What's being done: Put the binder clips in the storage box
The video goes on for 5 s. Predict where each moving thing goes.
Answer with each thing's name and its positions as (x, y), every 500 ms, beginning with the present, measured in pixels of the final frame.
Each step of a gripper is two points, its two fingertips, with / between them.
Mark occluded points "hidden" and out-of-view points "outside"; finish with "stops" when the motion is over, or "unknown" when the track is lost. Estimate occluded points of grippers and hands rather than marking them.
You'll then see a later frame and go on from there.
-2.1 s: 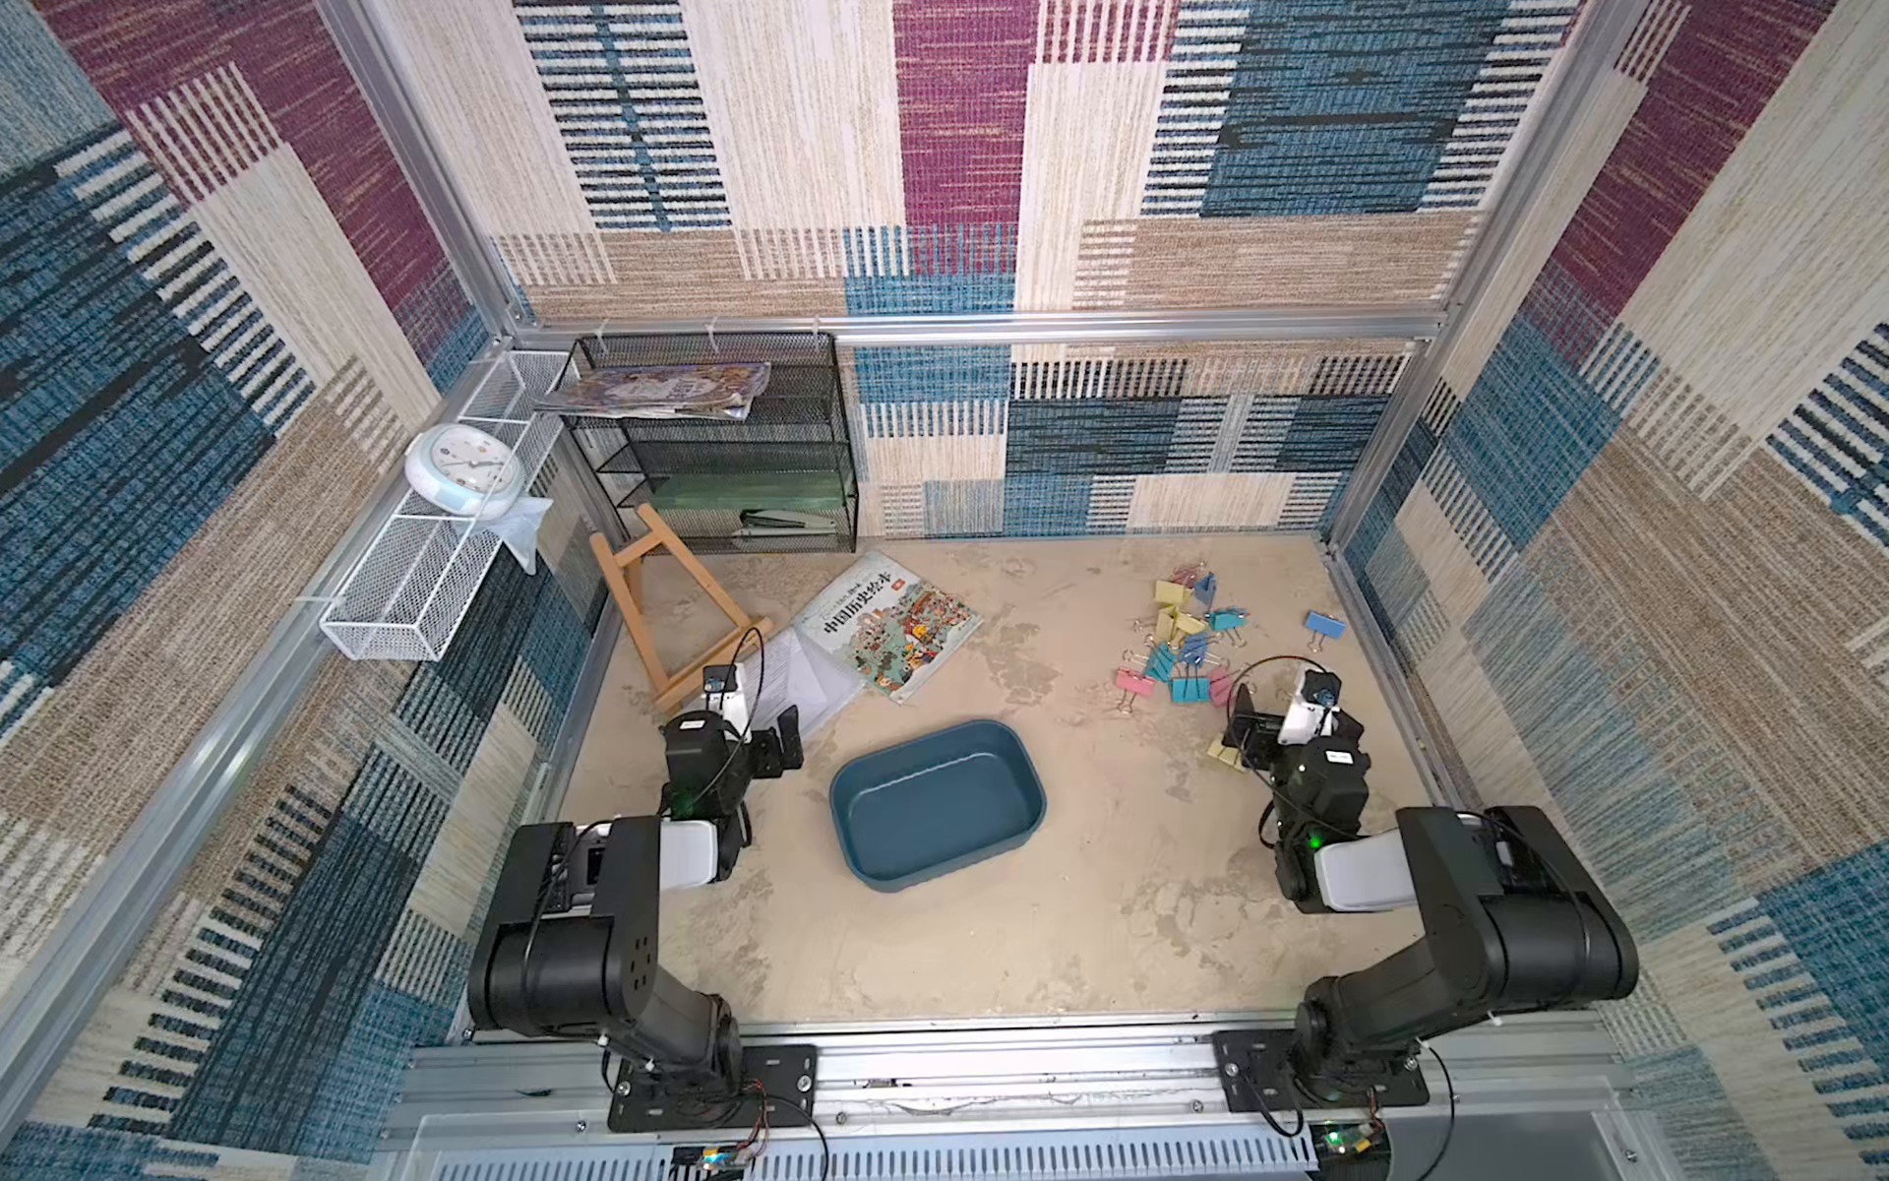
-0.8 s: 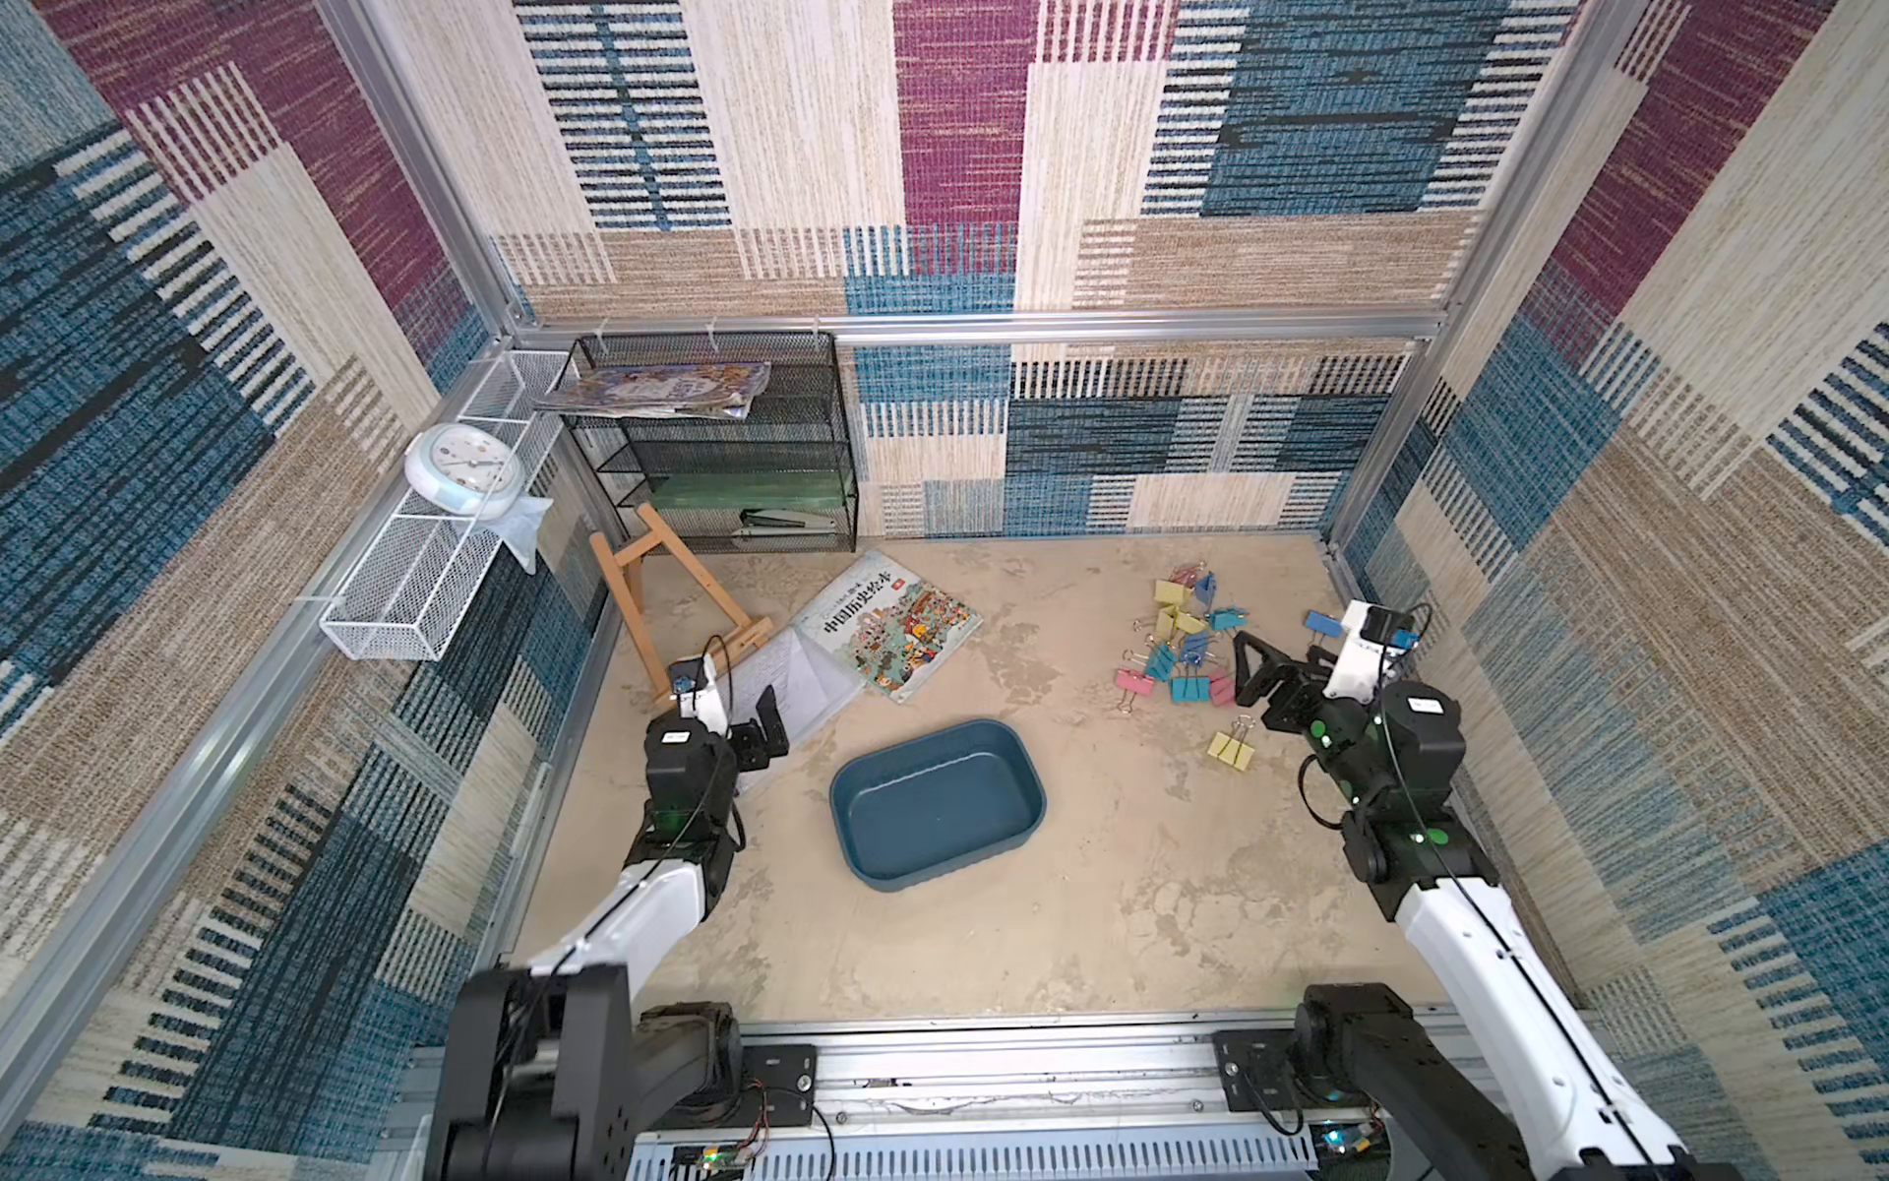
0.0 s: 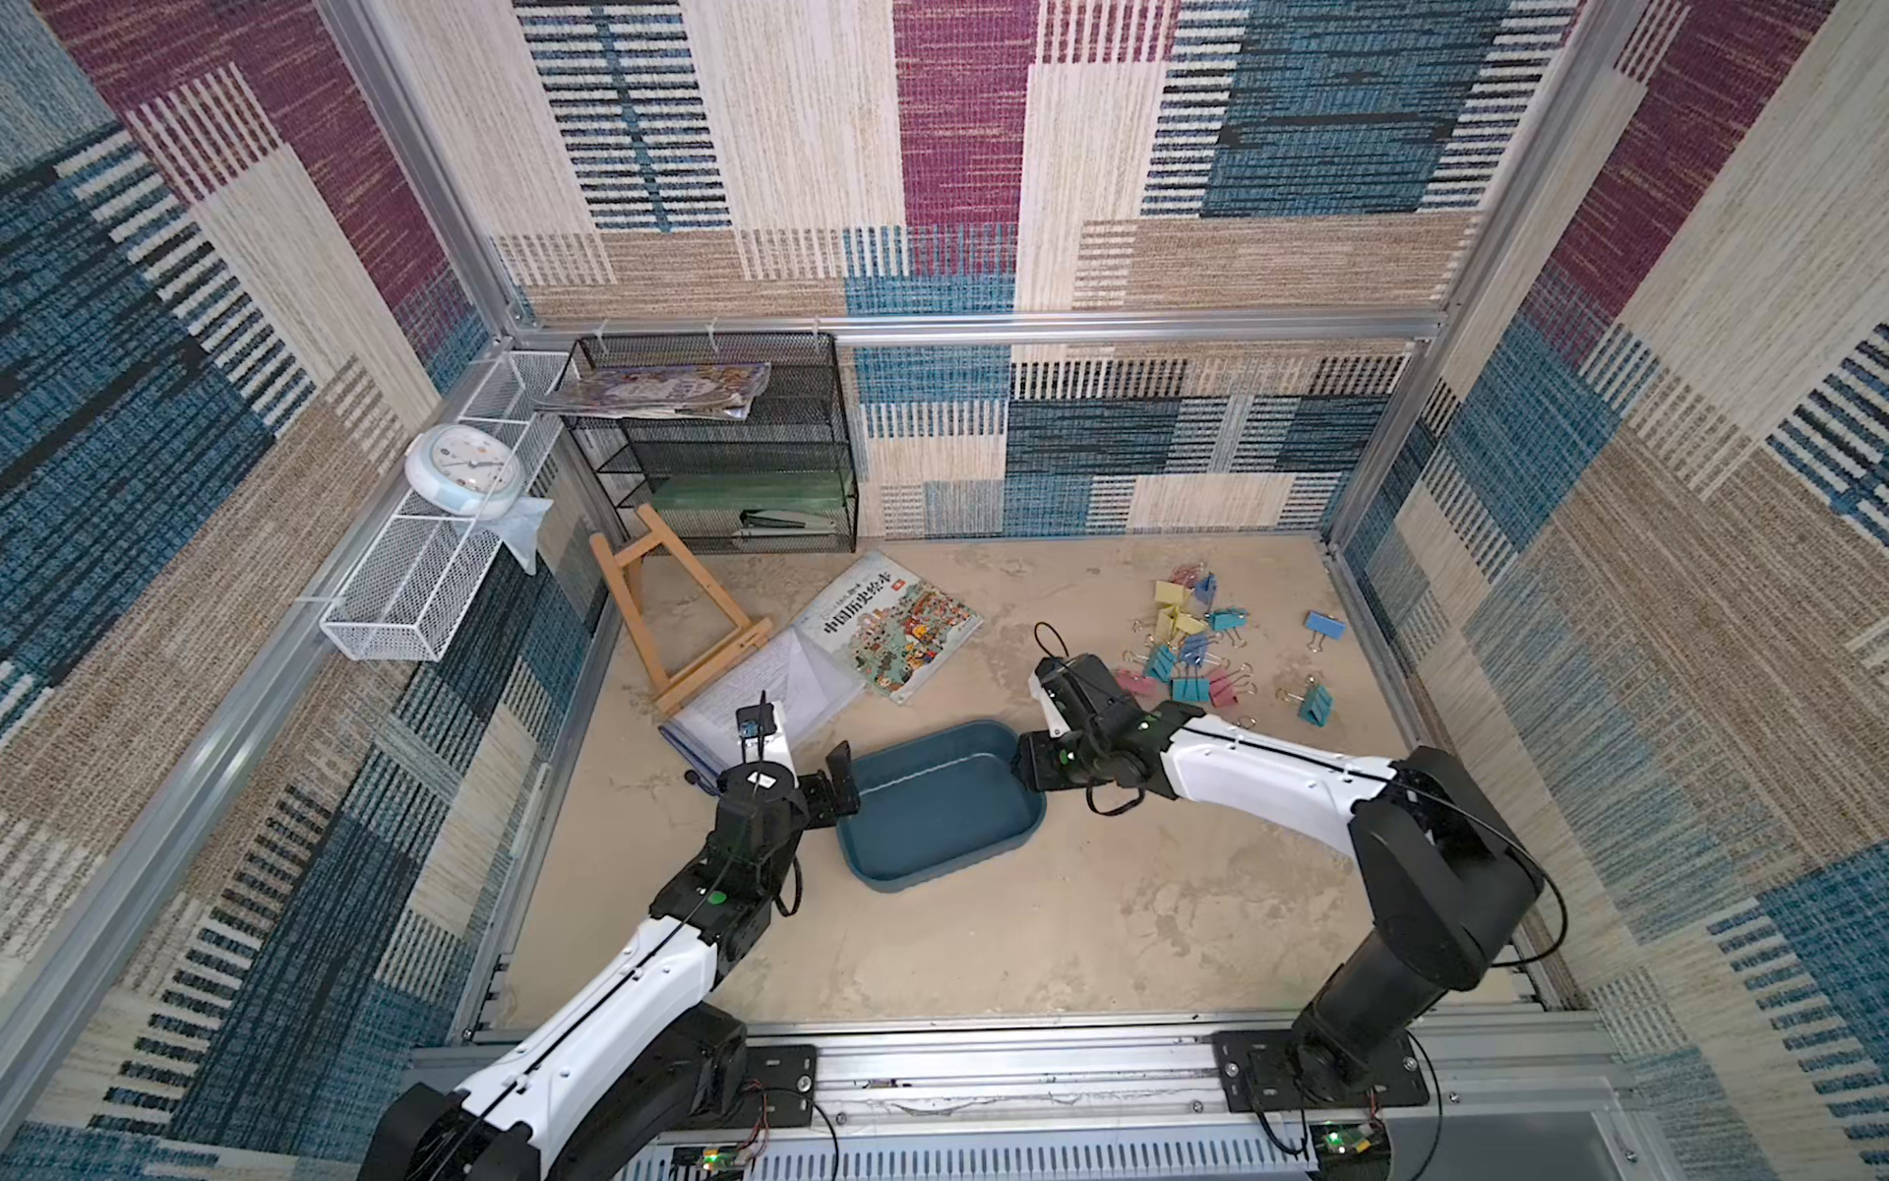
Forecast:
teal storage box: (939, 803) (951, 800) (991, 818) (1016, 836) stops
yellow binder clip: hidden hidden (1231, 753) (1231, 753) (1231, 753) (1231, 753) (1231, 753) (1229, 754) (1214, 738) (1109, 785) (994, 811)
robot's left gripper: (769, 756)/(846, 746) (763, 759)/(839, 746) (760, 760)/(837, 746) (760, 760)/(836, 746) (760, 761)/(837, 746) (776, 756)/(851, 747) (782, 756)/(858, 750) (790, 753)/(865, 750) (793, 752)/(867, 750) (822, 746)/(892, 757) (836, 746)/(904, 768)
robot's right gripper: (1012, 768)/(1044, 764) (1033, 771)/(1039, 770) (1087, 803)/(1093, 802) (1111, 834)/(1128, 833) (1128, 729)/(1174, 732) (1226, 684)/(1270, 696) (1231, 709)/(1252, 719) (1227, 728)/(1231, 730) (1235, 711)/(1237, 712) (1121, 746)/(1122, 747) (989, 786)/(991, 786)

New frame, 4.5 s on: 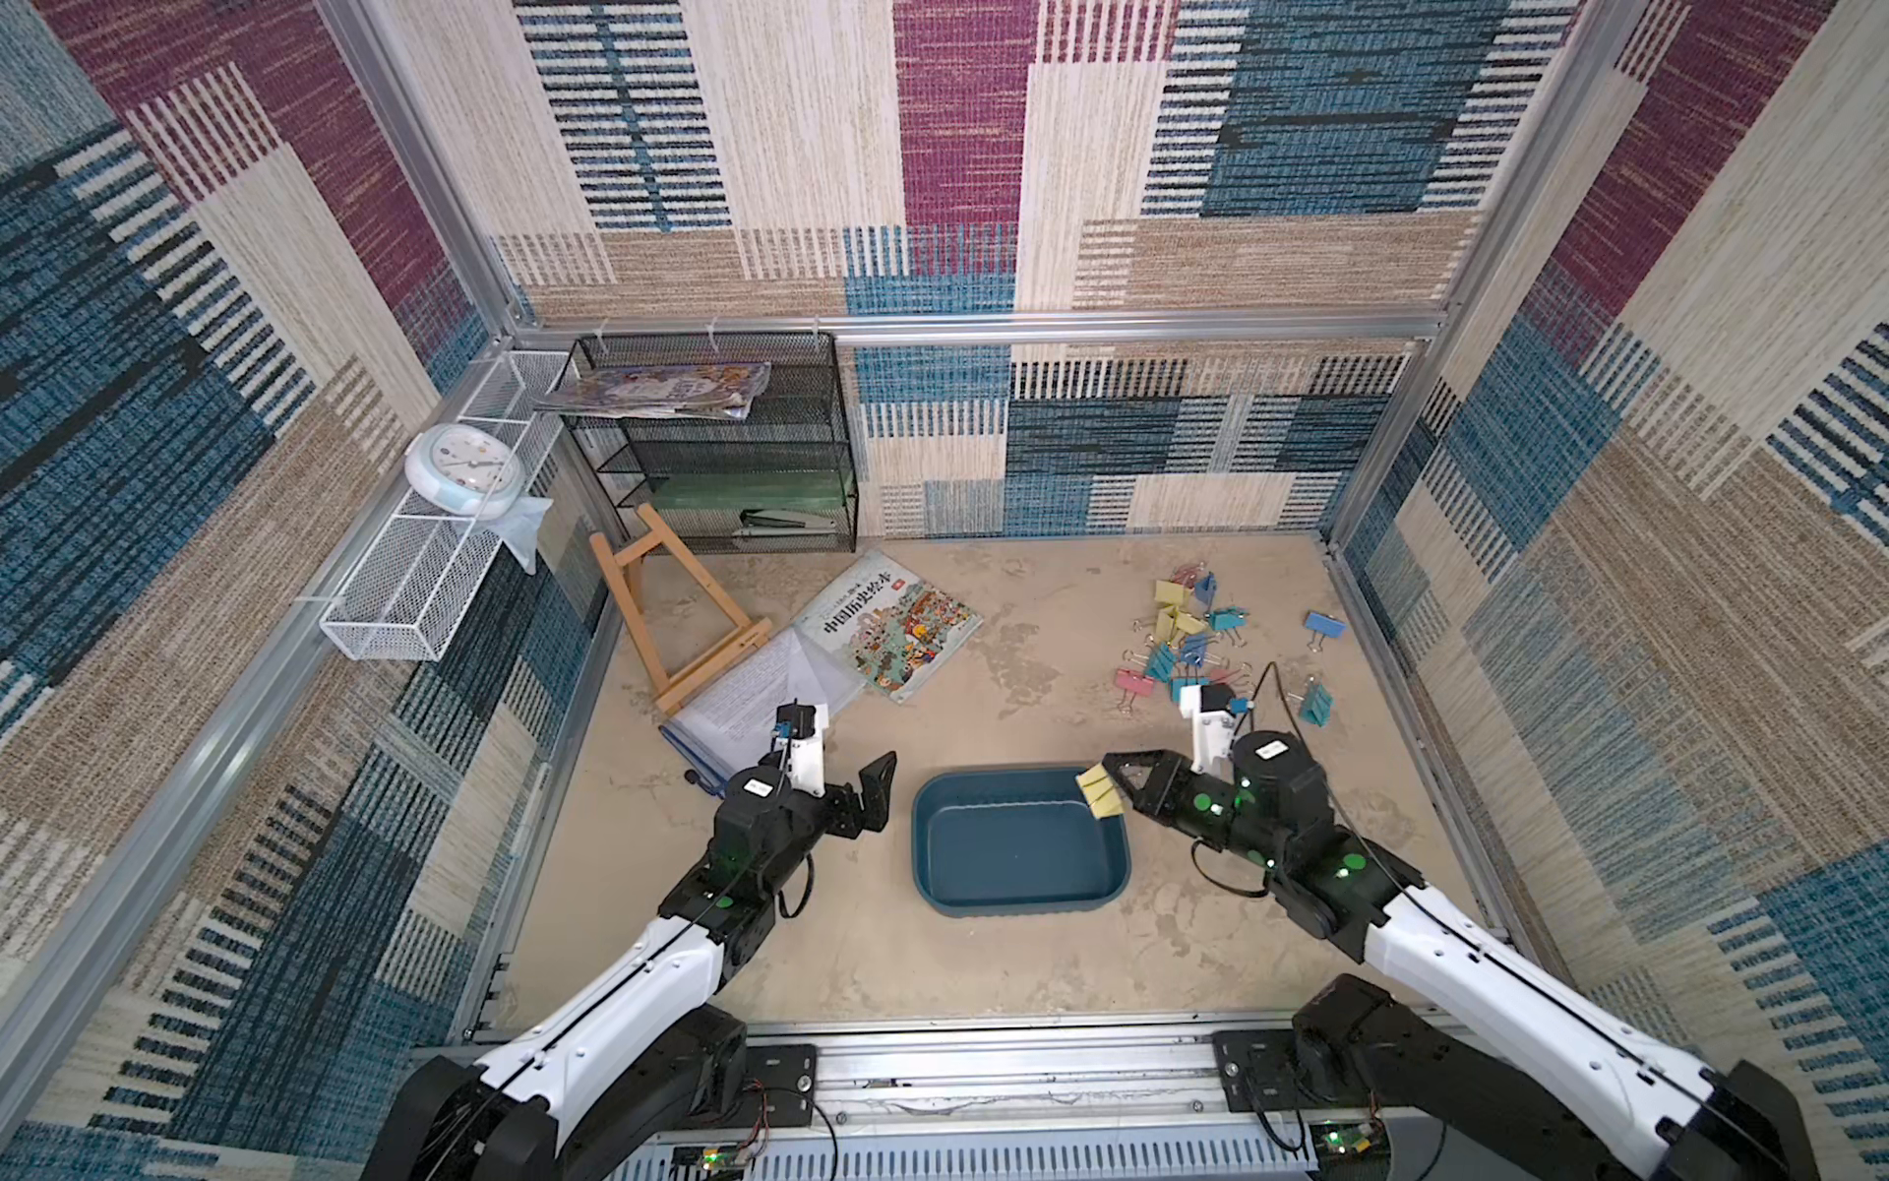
yellow binder clip: (1098, 791) (986, 812) (955, 828) stops
pink binder clip: (1133, 685) (1133, 685) (1133, 685) (1133, 685) (1133, 685) (1133, 685) (1133, 685) (1131, 686) (1130, 677) (1106, 679) (1027, 753)
robot's right gripper: (1107, 758)/(1108, 759) (985, 786)/(987, 787) (960, 798)/(963, 799) (954, 805)/(956, 806) (958, 781)/(1001, 796) (1135, 669)/(1169, 701) (1152, 661)/(1165, 707) (1135, 664)/(1142, 699) (1144, 672)/(1144, 674) (1146, 660)/(1147, 662) (1041, 750)/(1042, 751)

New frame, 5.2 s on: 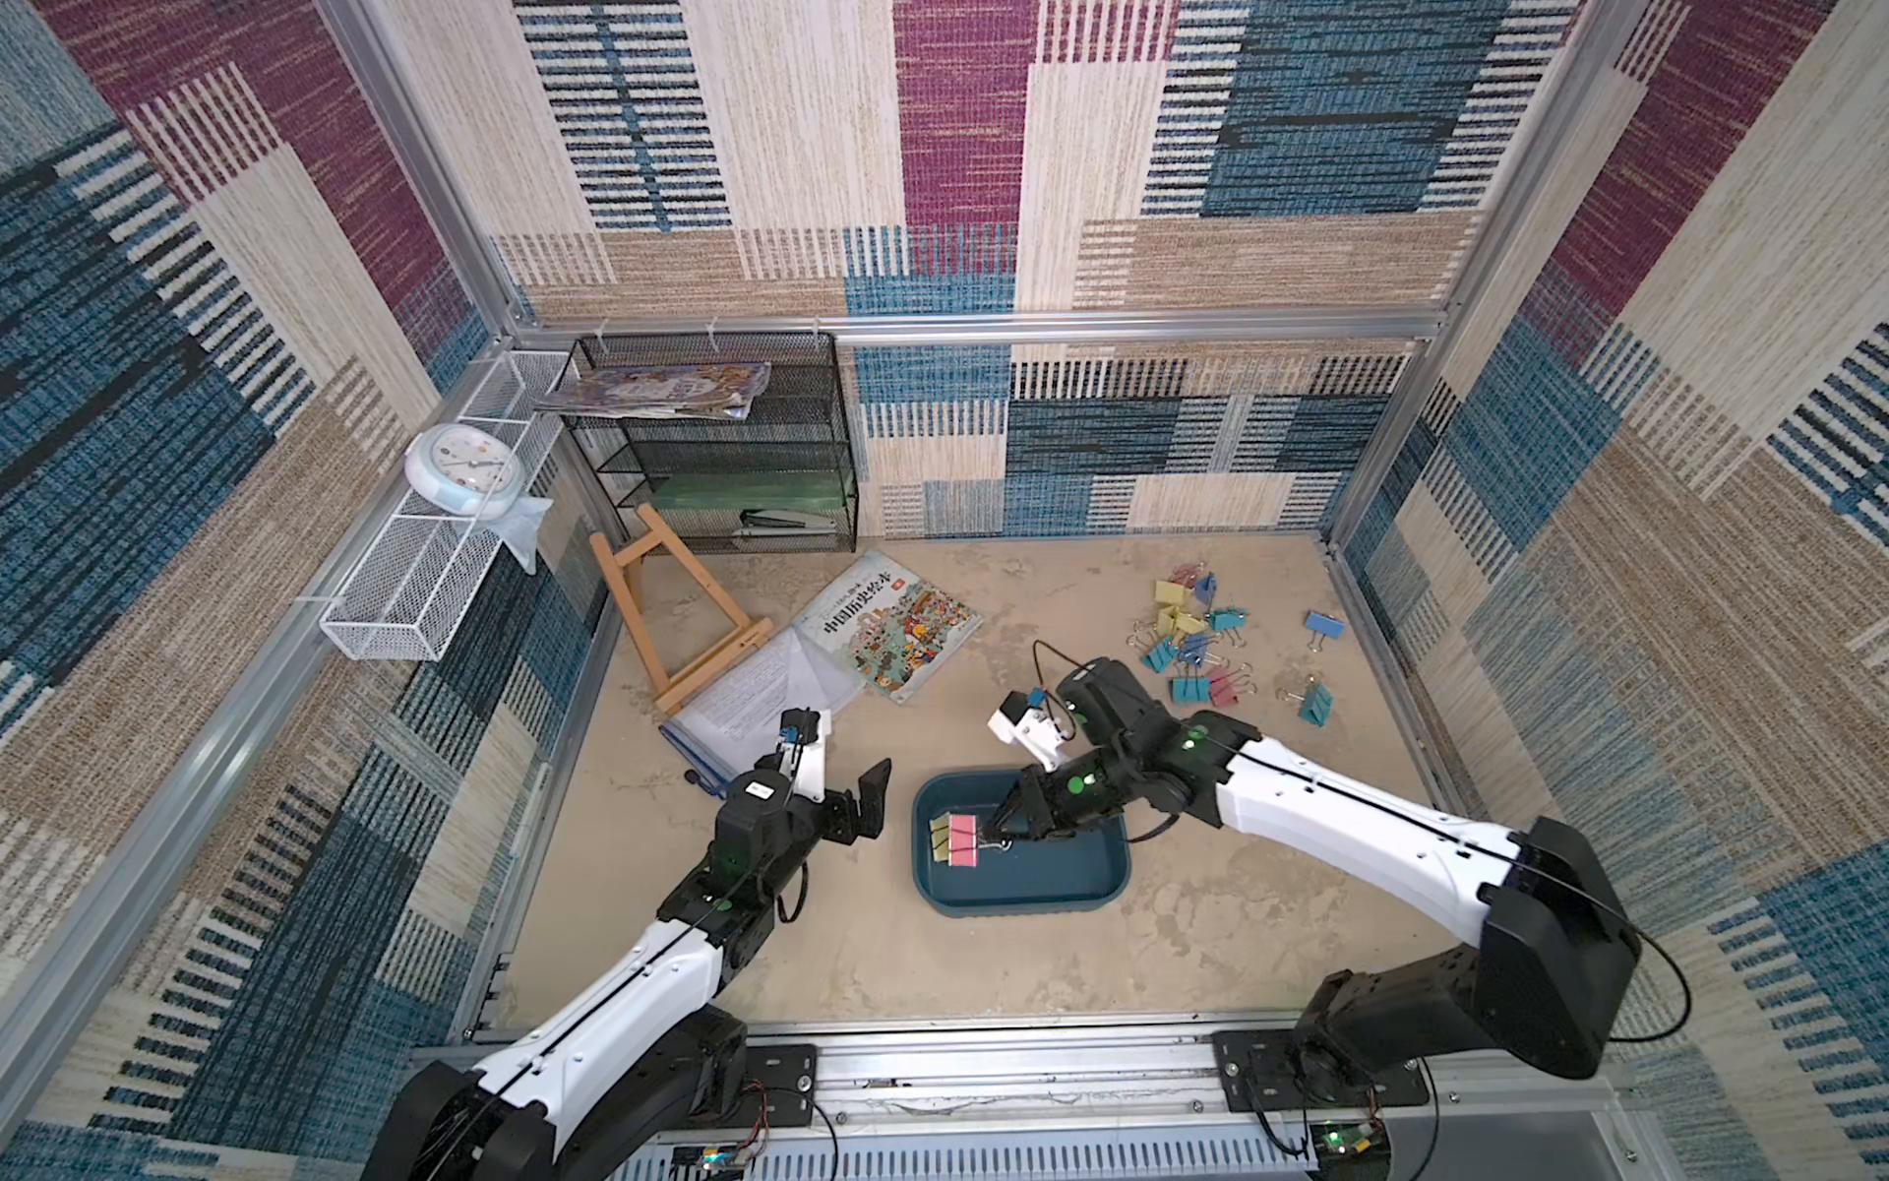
pink binder clip: (965, 841) (954, 880) stops
teal binder clip: (1190, 688) (1190, 688) (1190, 688) hidden (1190, 688) (1190, 688) (1190, 688) (1176, 694) (1069, 765) (1002, 814) (986, 829)
robot's right gripper: (986, 832)/(988, 832) (964, 872)/(966, 872) (962, 873)/(973, 872) (1048, 711)/(1066, 714) (1196, 627)/(1214, 638) (1189, 647)/(1212, 657) (1194, 664)/(1203, 668) (1208, 669)/(1211, 671) (1089, 730)/(1091, 731) (1004, 790)/(1006, 791) (998, 800)/(1000, 800)

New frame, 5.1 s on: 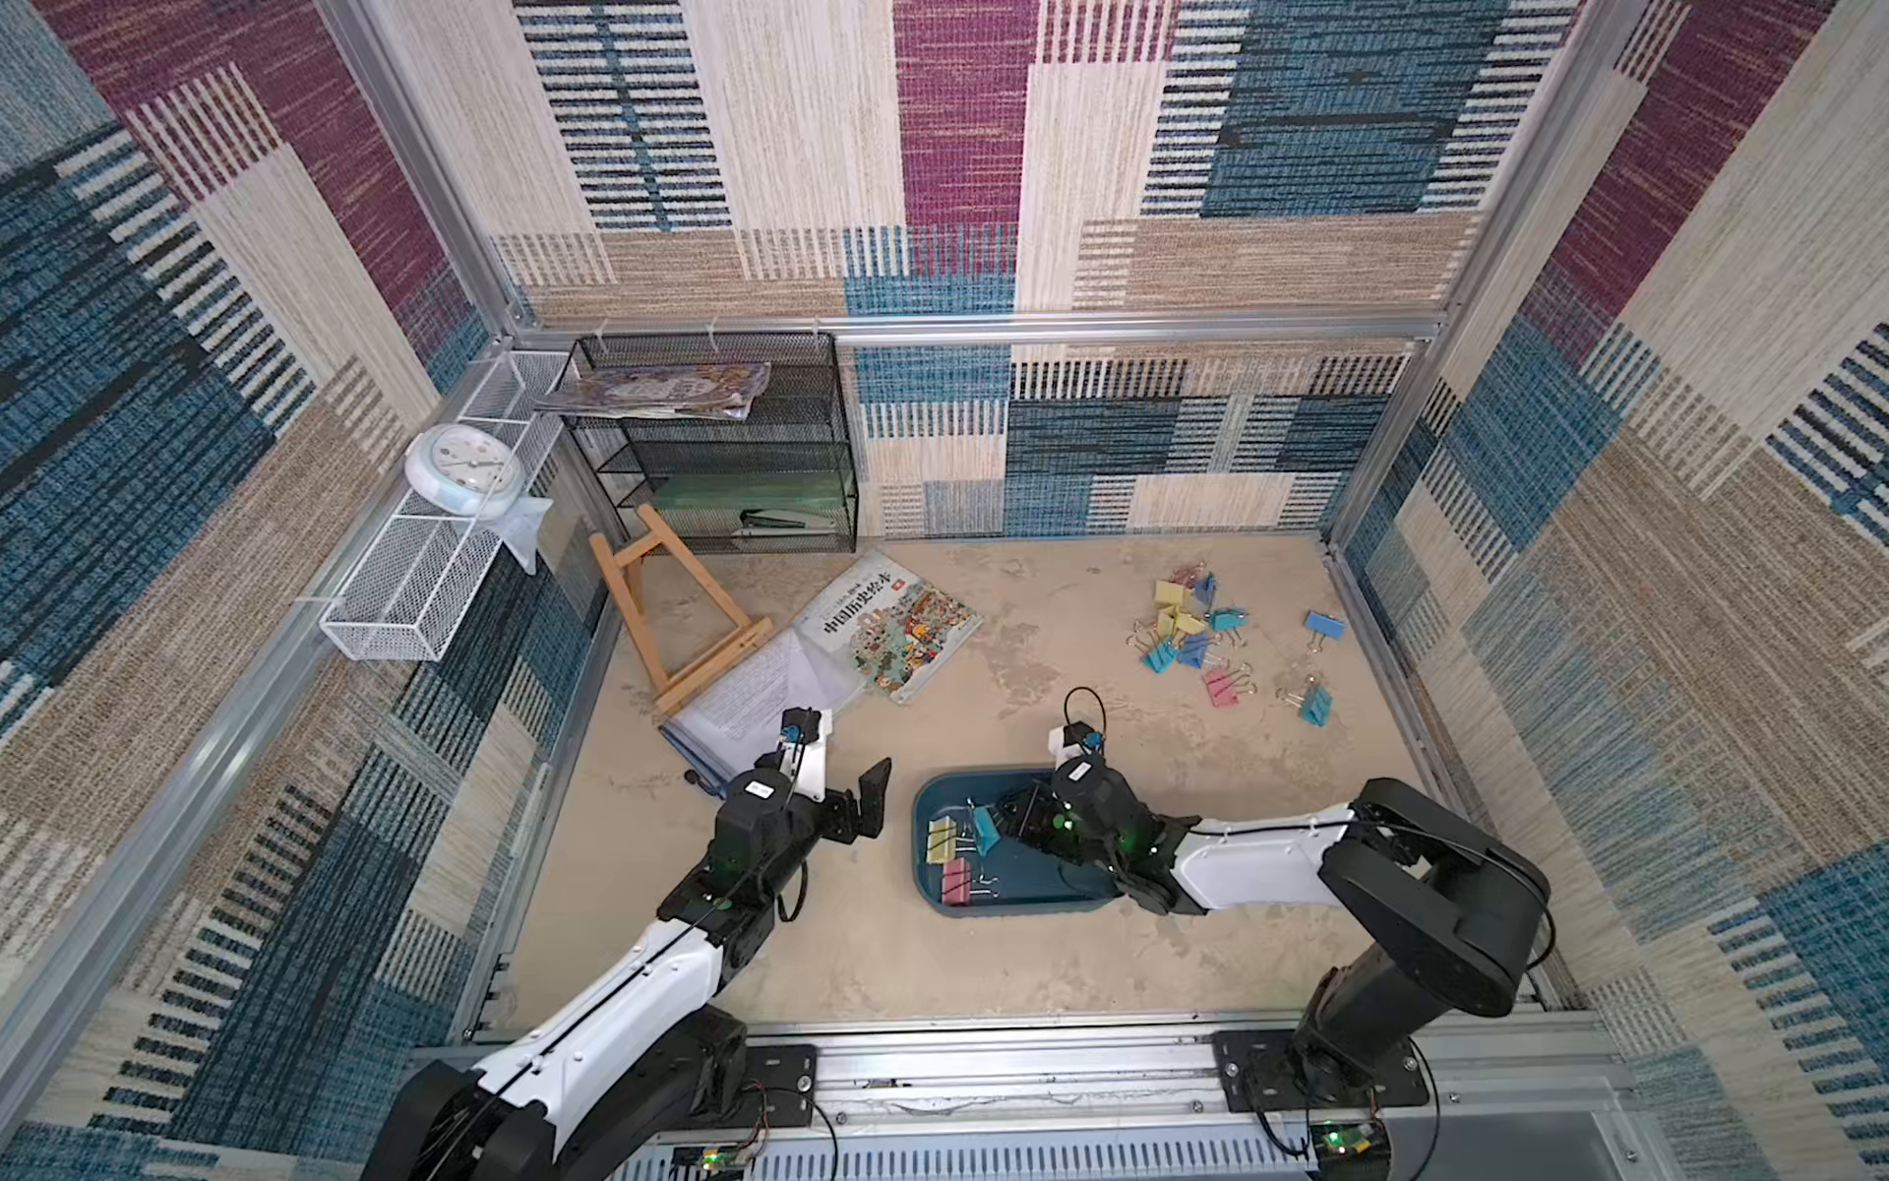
pink binder clip: (1222, 688) (1222, 688) (1222, 688) (1222, 688) (1222, 688) (1228, 689) (1230, 689) (1176, 710) (1045, 805) (1003, 863) (992, 877)
robot's right gripper: (1000, 801)/(1002, 802) (986, 795)/(988, 796) (1002, 802)/(1027, 809) (1076, 696)/(1117, 709) (1228, 628)/(1264, 651) (1232, 659)/(1247, 669) (1248, 666)/(1250, 668) (1185, 675)/(1187, 677) (1045, 783)/(1047, 783) (1012, 834)/(1014, 835) (999, 850)/(1003, 851)

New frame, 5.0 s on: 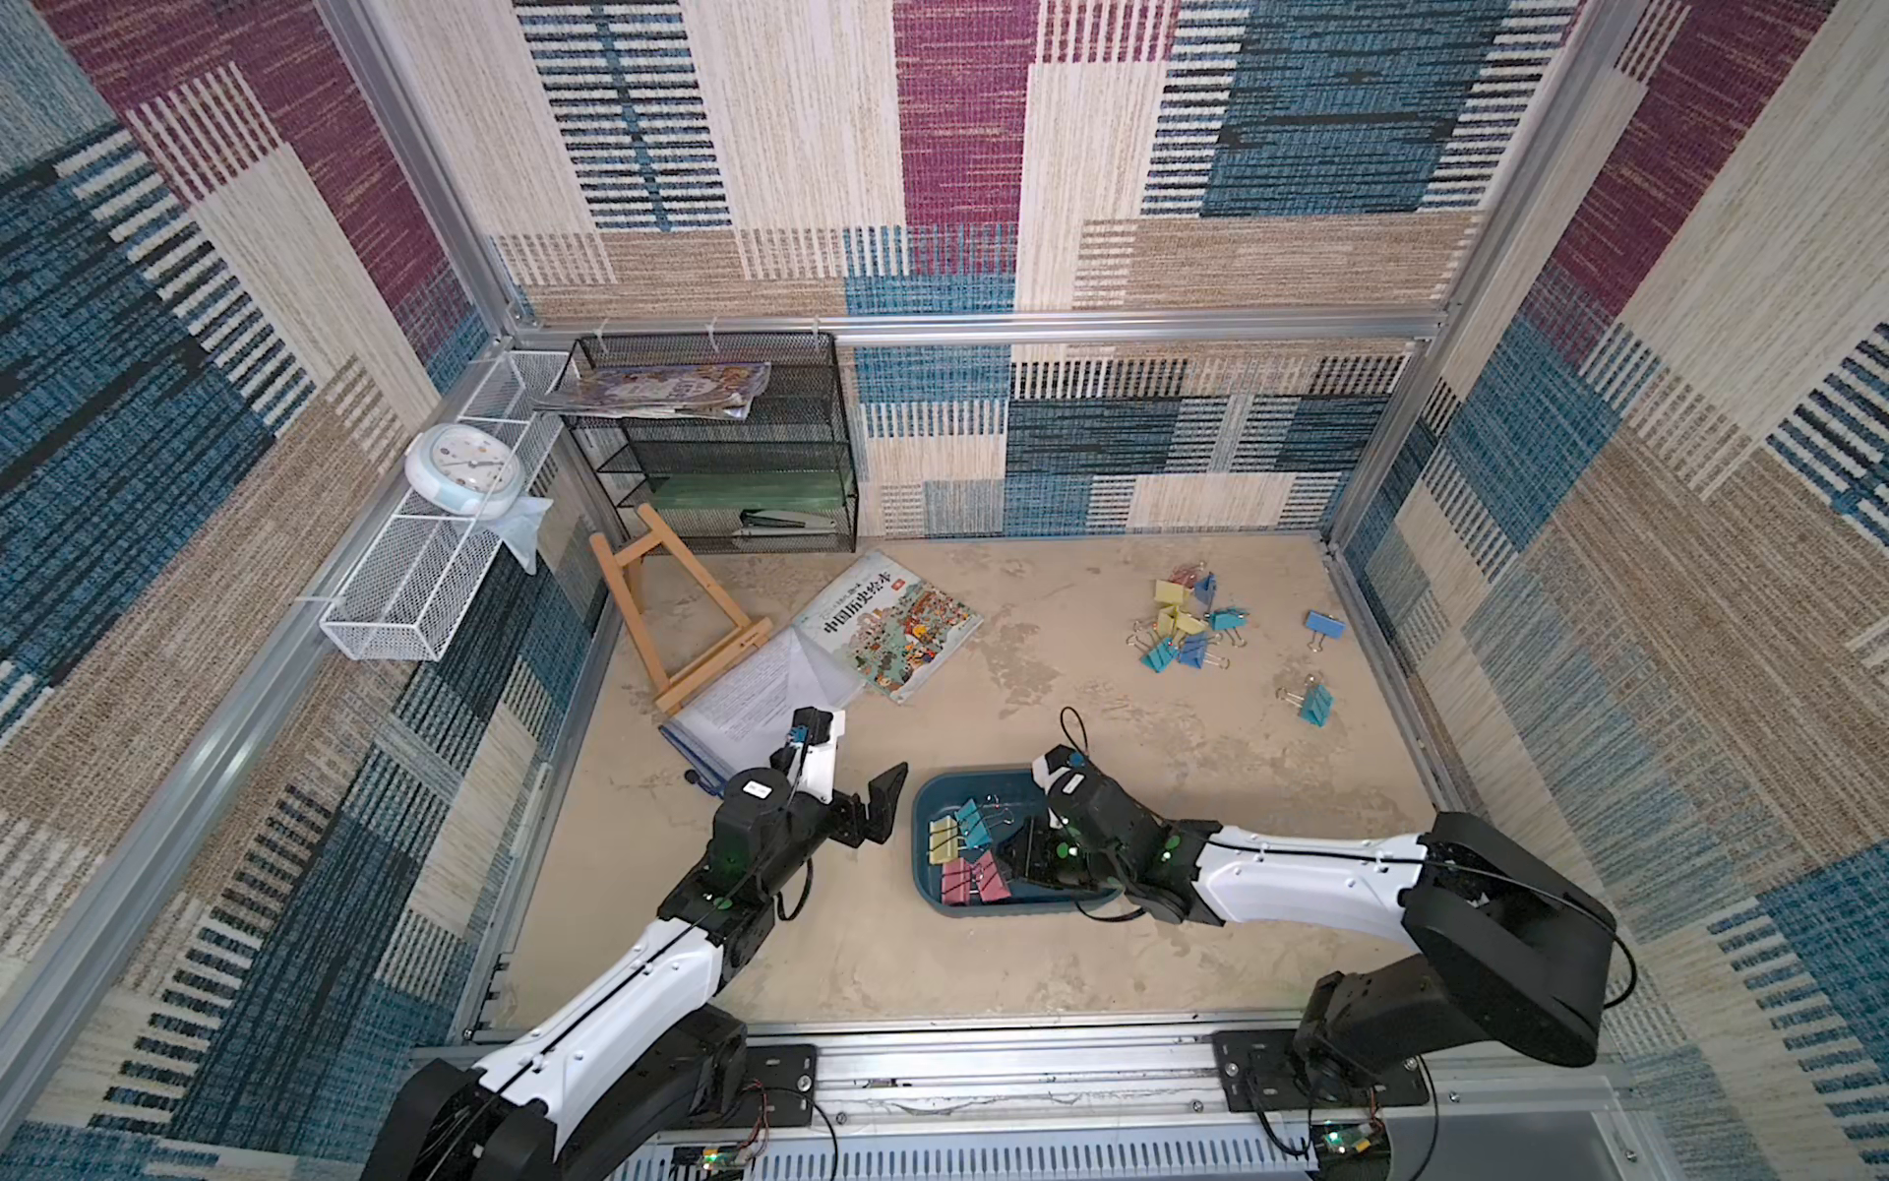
teal binder clip: (1157, 655) (1157, 655) (1157, 655) (1157, 655) (1162, 658) (1135, 689) (1097, 718) (1045, 780) (1013, 809) stops
robot's right gripper: (1000, 850)/(1003, 850) (1024, 777)/(1068, 788) (1158, 640)/(1202, 657) (1145, 615)/(1166, 617) (1150, 632)/(1160, 632) (1145, 660)/(1147, 660) (1121, 684)/(1124, 684) (1057, 766)/(1058, 767) (1027, 792)/(1029, 793) (1010, 802)/(1019, 806) (1017, 776)/(1055, 789)

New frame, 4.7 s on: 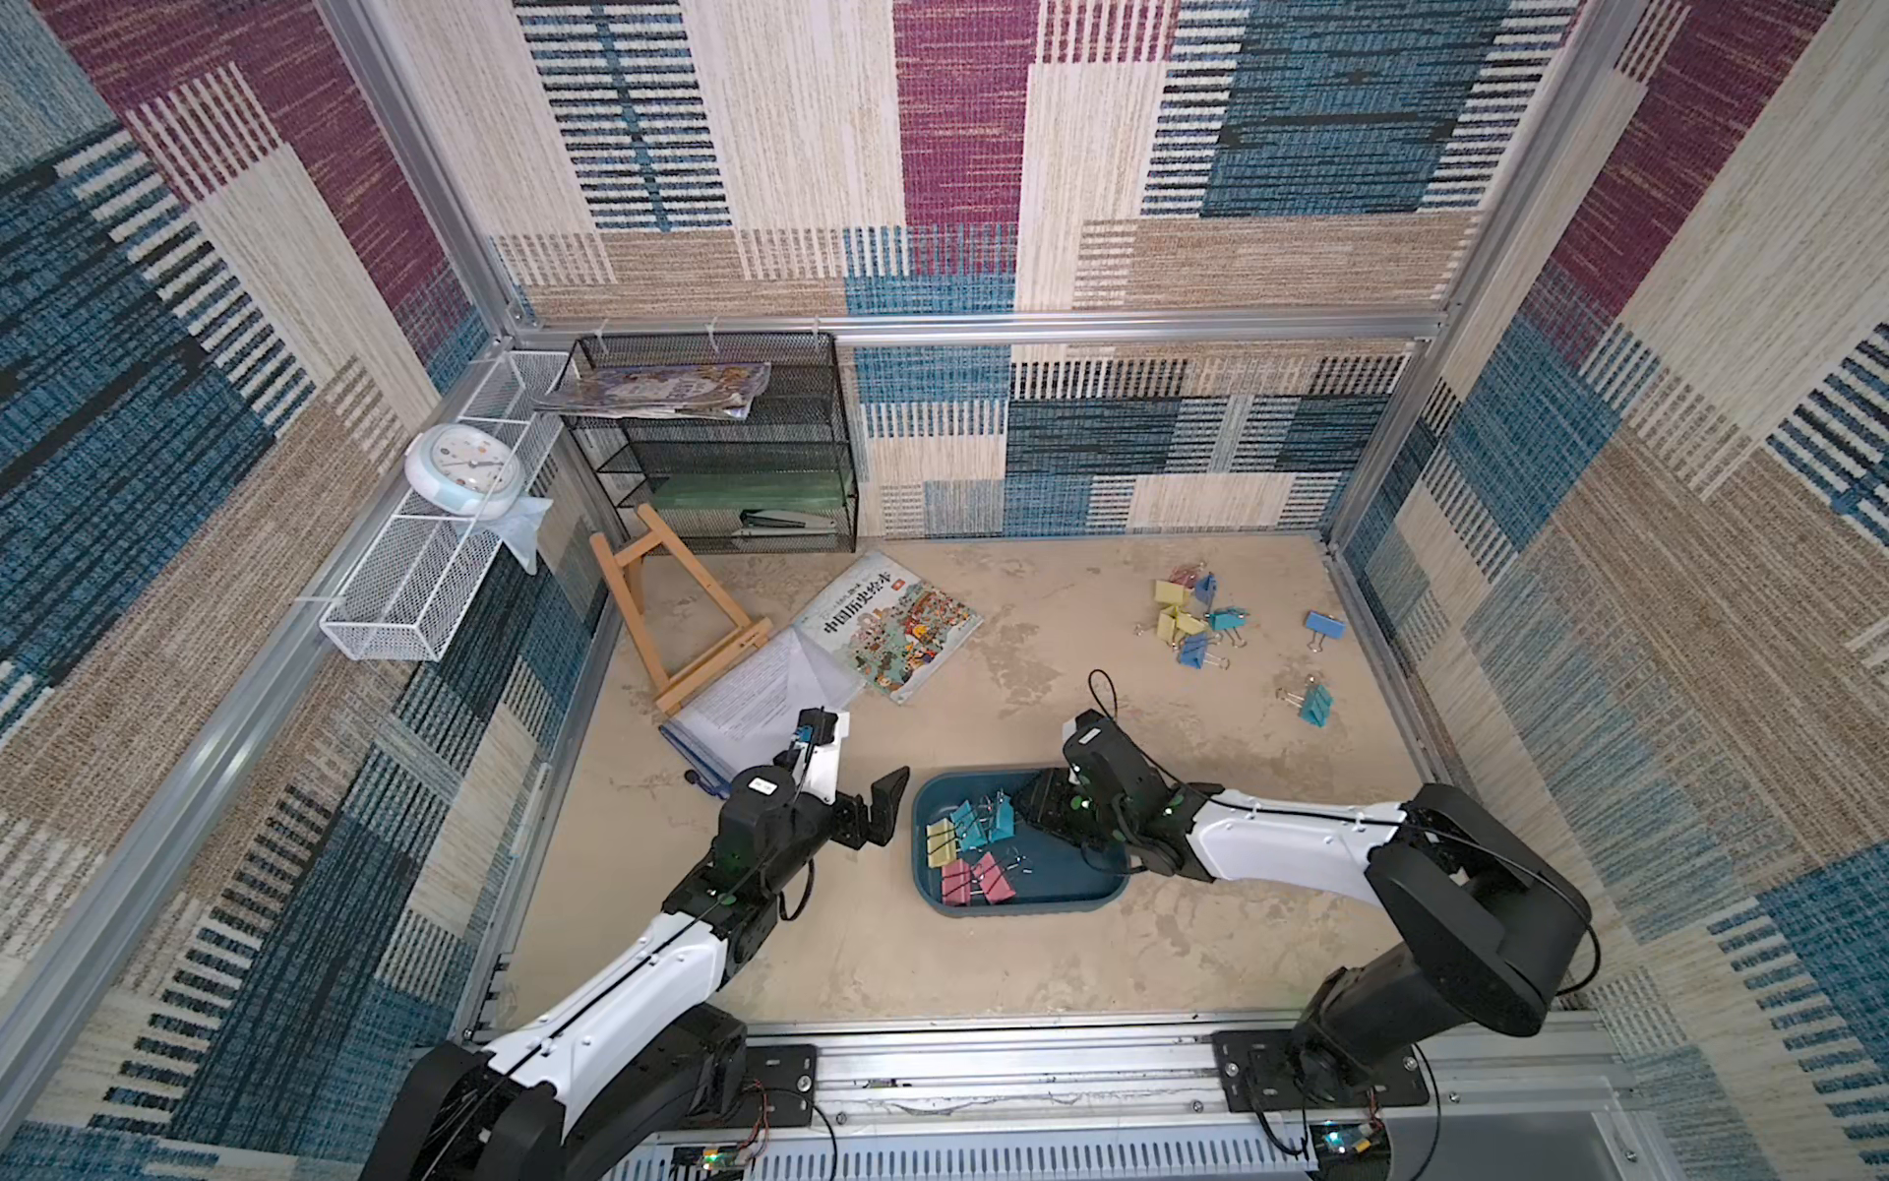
blue binder clip: (1192, 650) (1192, 650) hidden hidden (1198, 652) (1213, 657) (1190, 696) (1105, 784) (1050, 836) (1023, 857) (1012, 865)
robot's right gripper: (1013, 799)/(1033, 808) (1053, 735)/(1095, 749) (1204, 622)/(1252, 641) (1208, 616)/(1243, 636) (1210, 642)/(1215, 645) (1226, 647)/(1228, 648) (1212, 689)/(1214, 689) (1120, 789)/(1121, 789) (1052, 831)/(1054, 832) (1028, 856)/(1030, 857) (1030, 812)/(1063, 817)

